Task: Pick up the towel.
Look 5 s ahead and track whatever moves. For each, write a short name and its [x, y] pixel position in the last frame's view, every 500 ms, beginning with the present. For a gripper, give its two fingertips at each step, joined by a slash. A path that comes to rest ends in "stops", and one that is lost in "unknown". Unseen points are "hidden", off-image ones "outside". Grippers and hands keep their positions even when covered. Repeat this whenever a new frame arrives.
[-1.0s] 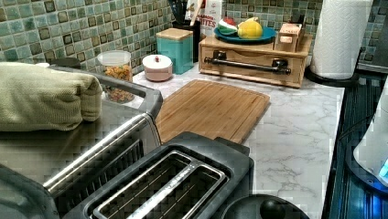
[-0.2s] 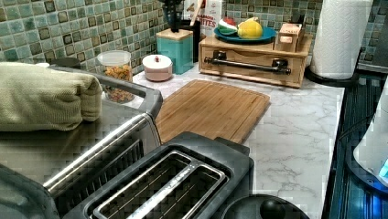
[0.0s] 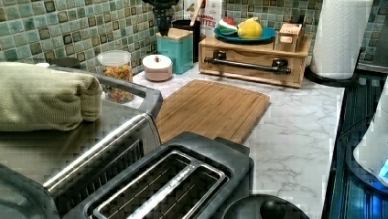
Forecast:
rolled green towel: [46, 97] [46, 97] [46, 97] [46, 97] [46, 97] [46, 97] [42, 97] [37, 97] [51, 77] [104, 45] [153, 31]
black robot gripper: [162, 36]/[167, 35] [127, 40]/[152, 40] [91, 43]/[127, 48] [55, 47]/[96, 57] [28, 59]/[73, 67] [19, 80]/[67, 77] [13, 85]/[49, 79] [8, 86]/[28, 80] [29, 60]/[43, 57] [96, 24]/[107, 23] [145, 9]/[153, 9]

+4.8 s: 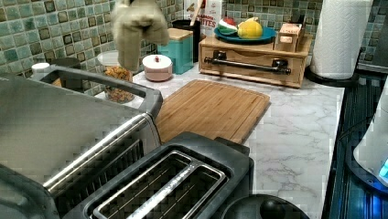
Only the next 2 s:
rolled green towel: [138, 29] [174, 35] [181, 37] stops
black robot gripper: [129, 7]/[136, 7] [170, 13]/[177, 12] [177, 15]/[185, 14] stops

